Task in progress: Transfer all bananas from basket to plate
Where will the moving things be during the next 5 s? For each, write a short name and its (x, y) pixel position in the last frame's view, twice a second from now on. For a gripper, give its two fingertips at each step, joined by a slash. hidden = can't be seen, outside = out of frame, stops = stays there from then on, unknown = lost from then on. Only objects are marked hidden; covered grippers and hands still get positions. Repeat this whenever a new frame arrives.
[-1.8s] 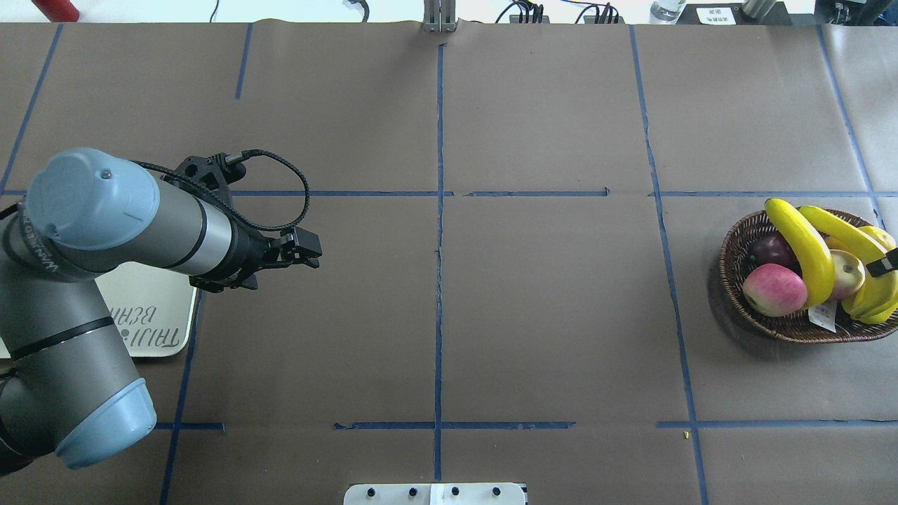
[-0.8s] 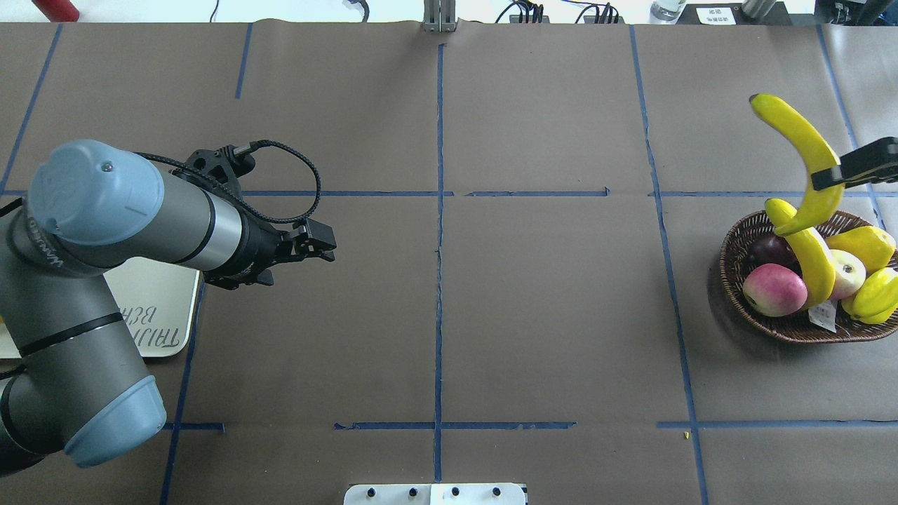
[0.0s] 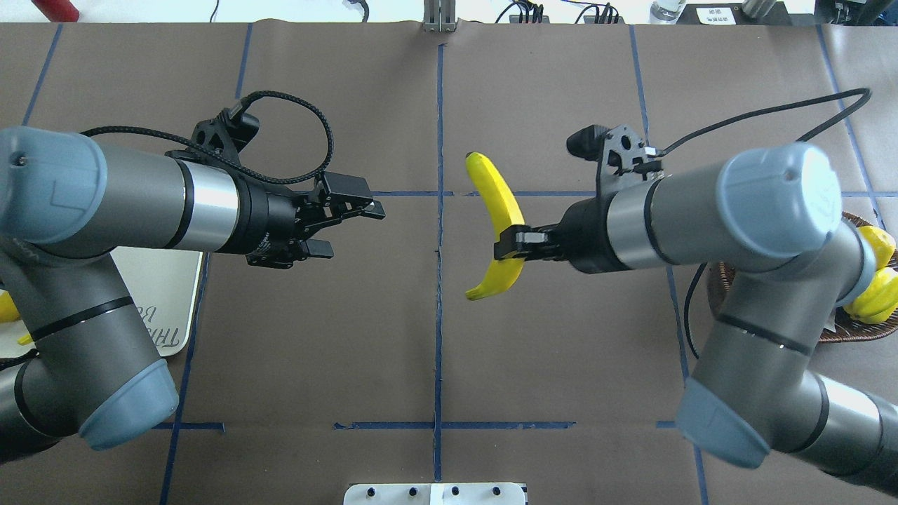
yellow banana: (498, 226) (443, 275) (435, 282) (435, 282) (436, 283) (419, 275) (339, 251) (186, 245) (100, 271) (100, 275) (100, 279)
robot's left gripper: (336, 246)/(382, 209) (365, 233)/(408, 191) (398, 239)/(443, 198) (408, 259)/(453, 221) (430, 254)/(450, 239) (429, 247)/(445, 235) (348, 219)/(365, 209) (183, 213)/(202, 208) (98, 250)/(118, 245) (92, 256)/(112, 251) (84, 252)/(135, 235)
robot's right gripper: (484, 265)/(506, 266) (440, 311)/(463, 309) (434, 316)/(457, 314) (433, 316)/(456, 314) (432, 315)/(455, 313) (419, 314)/(474, 313) (428, 312)/(488, 311) (448, 309)/(506, 308) (454, 307)/(512, 307) (456, 307)/(514, 307) (470, 301)/(527, 302)

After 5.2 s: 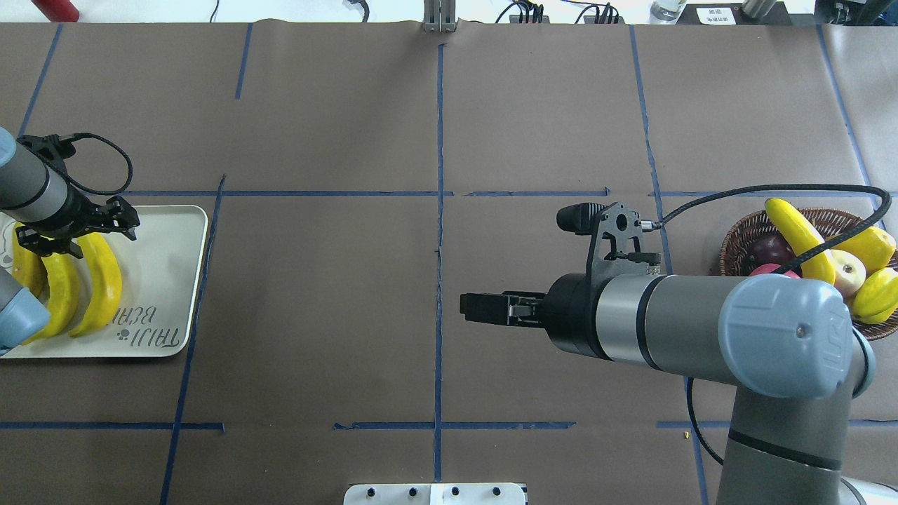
yellow banana: (805, 251) (805, 251) (805, 251) (805, 251) (806, 251) (811, 251) (835, 236) (842, 198) (712, 178) (561, 222) (483, 262)
robot's left gripper: (89, 248)/(144, 229) (163, 211)/(215, 187) (234, 224)/(285, 197) (248, 231)/(298, 203) (253, 234)/(304, 207) (253, 235)/(304, 207) (259, 240)/(310, 211) (263, 242)/(313, 213) (295, 234)/(343, 201) (347, 228)/(390, 186) (396, 238)/(440, 194)
robot's right gripper: (492, 293)/(548, 296) (645, 264)/(697, 267) (756, 244)/(808, 246) (789, 248)/(842, 248) (798, 255)/(849, 253) (801, 256)/(824, 255) (845, 249)/(868, 245) (837, 198)/(858, 195) (658, 183)/(677, 185) (508, 247)/(530, 246) (478, 274)/(501, 271)

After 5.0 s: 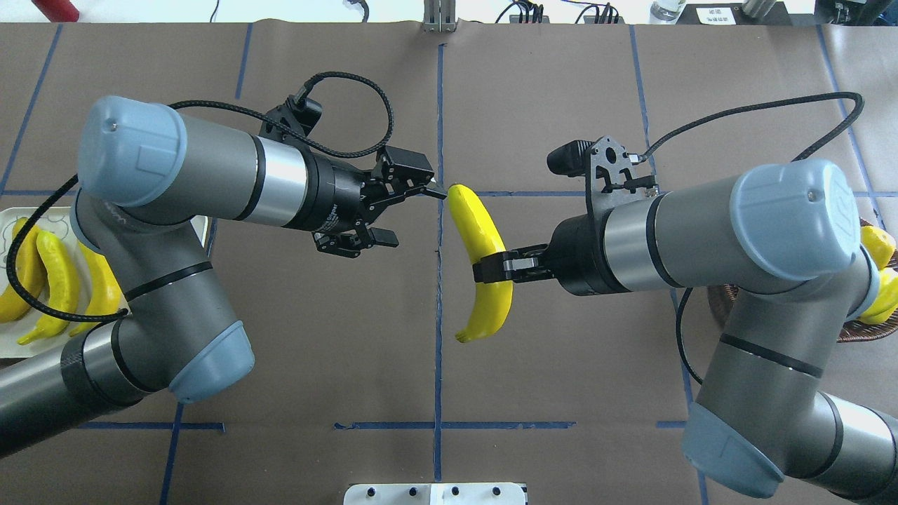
yellow banana: (483, 262) (467, 279) (463, 283) (464, 286) (445, 258) (397, 239) (203, 225) (163, 254) (160, 275) stops
robot's left gripper: (398, 238)/(442, 194) (422, 241)/(467, 198) (439, 263)/(484, 224) (459, 257)/(476, 241) (435, 229)/(451, 212) (307, 197)/(326, 185) (161, 211)/(182, 205) (151, 246)/(171, 237) (151, 259)/(185, 243) (84, 224)/(140, 210) outside/(1, 158)
robot's right gripper: (477, 274)/(501, 272) (459, 291)/(483, 287) (456, 293)/(480, 289) (454, 293)/(482, 288) (448, 291)/(506, 287) (483, 297)/(540, 292) (540, 265)/(596, 266) (606, 229)/(666, 228) (650, 204)/(712, 203) (747, 161)/(811, 152) (894, 134)/outside

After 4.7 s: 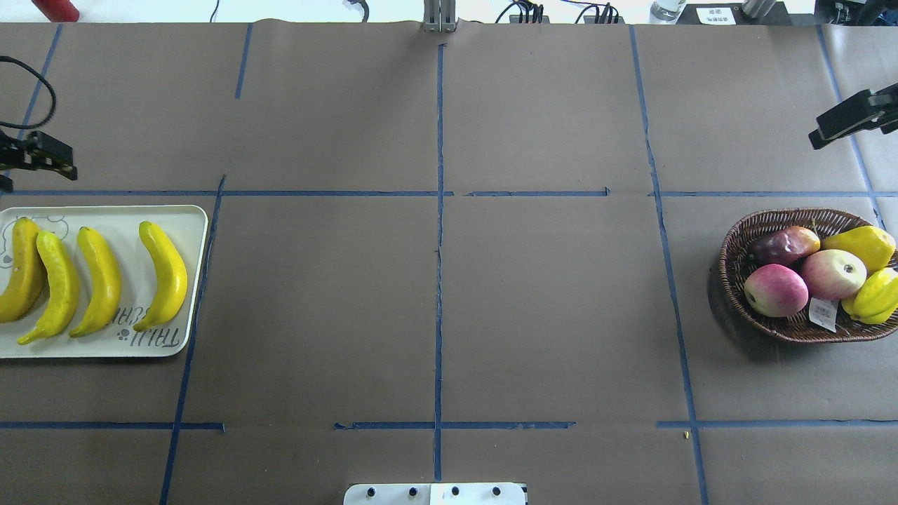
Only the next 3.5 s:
robot's left gripper: (21, 189)/(80, 179) outside outside outside outside stops
robot's right gripper: (816, 143)/(879, 128) outside outside outside outside outside outside outside

